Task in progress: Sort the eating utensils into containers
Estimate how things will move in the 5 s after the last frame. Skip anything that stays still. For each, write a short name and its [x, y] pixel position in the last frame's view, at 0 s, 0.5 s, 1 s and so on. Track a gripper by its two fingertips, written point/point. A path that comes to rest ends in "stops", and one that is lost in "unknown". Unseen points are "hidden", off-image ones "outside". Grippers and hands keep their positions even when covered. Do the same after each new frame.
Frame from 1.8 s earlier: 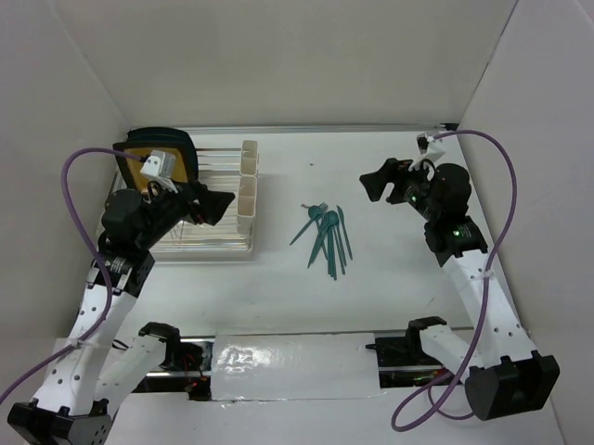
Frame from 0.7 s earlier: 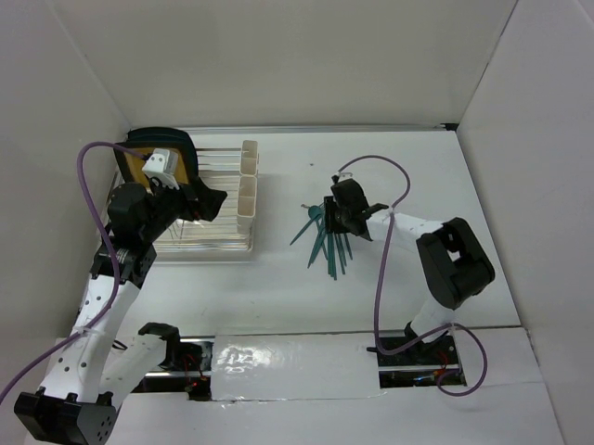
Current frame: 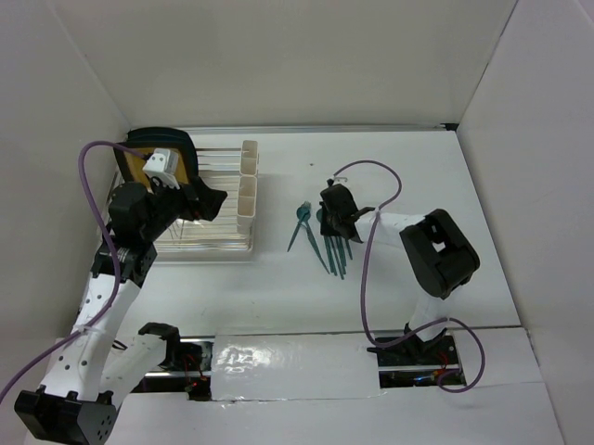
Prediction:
teal spoon: [325, 236] [323, 196] [278, 118] [243, 113] [246, 127] [253, 138] stops
teal fork: [299, 226] [299, 226] [299, 226] [299, 226] [299, 226] [299, 226] [299, 226] [299, 226] [299, 226] [300, 226] [299, 193]
robot's right gripper: [325, 228]/[325, 228] [321, 192]/[321, 192] [272, 108]/[272, 108] [238, 105]/[238, 105] [239, 125]/[241, 123] [248, 135]/[266, 121] [294, 196]/[315, 190] [296, 226]/[307, 226] [294, 230]/[306, 231] [299, 222]/[299, 222] [302, 209]/[302, 209]

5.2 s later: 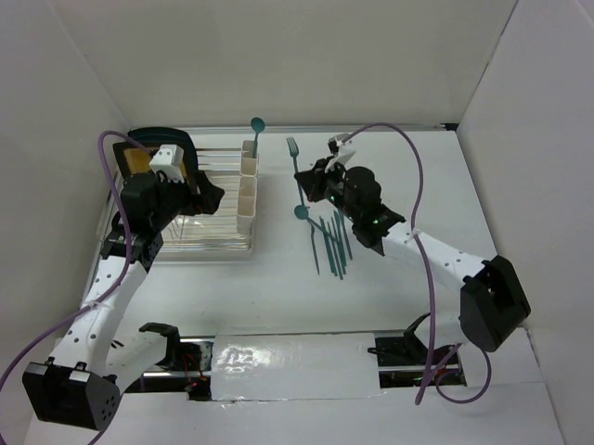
teal fork: [297, 170] [266, 124] [254, 124] [250, 130] [239, 135] [239, 142] [251, 153] [254, 153] stops
teal fork: [315, 248] [315, 248] [315, 248] [315, 248] [315, 248] [315, 248] [315, 248] [315, 248] [315, 248] [318, 248] [299, 211]
robot's right gripper: [297, 174]/[297, 174] [262, 123]/[262, 123] [256, 130]/[256, 130] [248, 134]/[248, 134] [237, 139]/[237, 139] [238, 144]/[240, 142] [242, 164]/[256, 149] [284, 191]/[307, 180] [311, 226]/[326, 224] [312, 234]/[319, 233] [297, 212]/[297, 212]

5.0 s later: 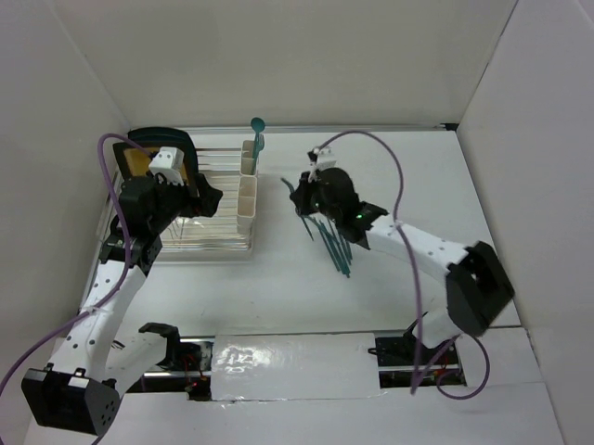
teal fork: [298, 208] [259, 139] [238, 134] [246, 140] [242, 152] stops
teal spoon: [316, 223] [316, 223] [316, 223] [316, 223] [316, 223] [316, 223] [316, 223] [316, 231] [315, 237] stops
robot's right gripper: [292, 195]/[292, 195] [254, 126]/[254, 126] [232, 121]/[232, 121] [240, 130]/[242, 129] [236, 128]/[255, 114] [298, 201]/[315, 194] [303, 212]/[316, 206] [308, 216]/[316, 212] [310, 218]/[319, 212] [312, 242]/[321, 233] [310, 241]/[318, 233]

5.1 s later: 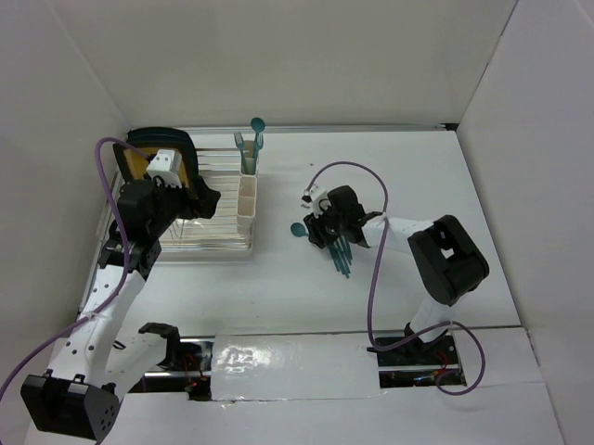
teal fork: [257, 153] [257, 153] [257, 153] [257, 153] [257, 153] [257, 153] [257, 153] [257, 153] [265, 136] [287, 146] [314, 219]
teal spoon: [315, 237] [314, 236] [310, 205] [287, 116] [260, 96] [254, 91] [250, 107] [246, 122] [251, 138] stops
robot's right gripper: [309, 240]/[318, 232] [304, 234]/[305, 234] [305, 201]/[305, 201] [283, 94]/[283, 94] [258, 88]/[258, 88] [250, 79]/[250, 79] [245, 94]/[245, 94] [239, 113]/[241, 112] [233, 105]/[247, 97] [233, 63]/[254, 50] [226, 90]/[244, 79]

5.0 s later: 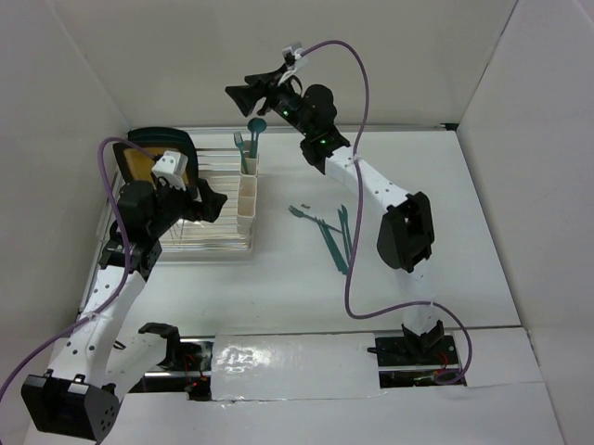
teal fork: [314, 219] [314, 219] [314, 219] [314, 219] [315, 218] [297, 172] [275, 123] [240, 132] [237, 139] [242, 152] [243, 153]
robot's right gripper: [225, 89]/[243, 78] [296, 164]/[318, 152] [311, 208]/[321, 200] [308, 219]/[316, 211] [311, 214]/[311, 214] [307, 143]/[307, 143] [272, 119]/[272, 119] [238, 125]/[238, 125] [235, 133]/[235, 133] [238, 153]/[244, 147] [248, 138]/[266, 122]

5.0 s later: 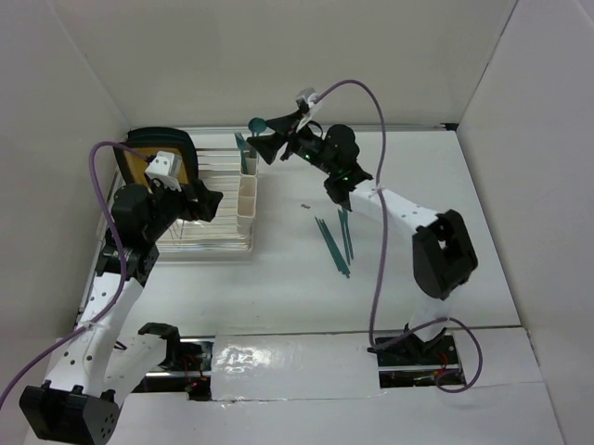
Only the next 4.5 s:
teal knife: [348, 232] [348, 232] [348, 232] [352, 230] [343, 207] [307, 177] [249, 156] [241, 157] hidden hidden
robot's left gripper: [192, 185]/[221, 192] [192, 185]/[222, 193] [192, 185]/[222, 193] [192, 185]/[222, 193] [192, 185]/[222, 193] [192, 185]/[221, 192] [190, 185]/[219, 191] [186, 184]/[216, 189] [182, 185]/[213, 188] [170, 194]/[199, 188]
robot's right gripper: [249, 138]/[266, 122] [323, 215]/[351, 213] [346, 229]/[362, 230] [351, 231]/[358, 231] [350, 222]/[350, 222] [311, 134]/[311, 134] [238, 146]/[238, 146] [233, 152]/[233, 152] stops

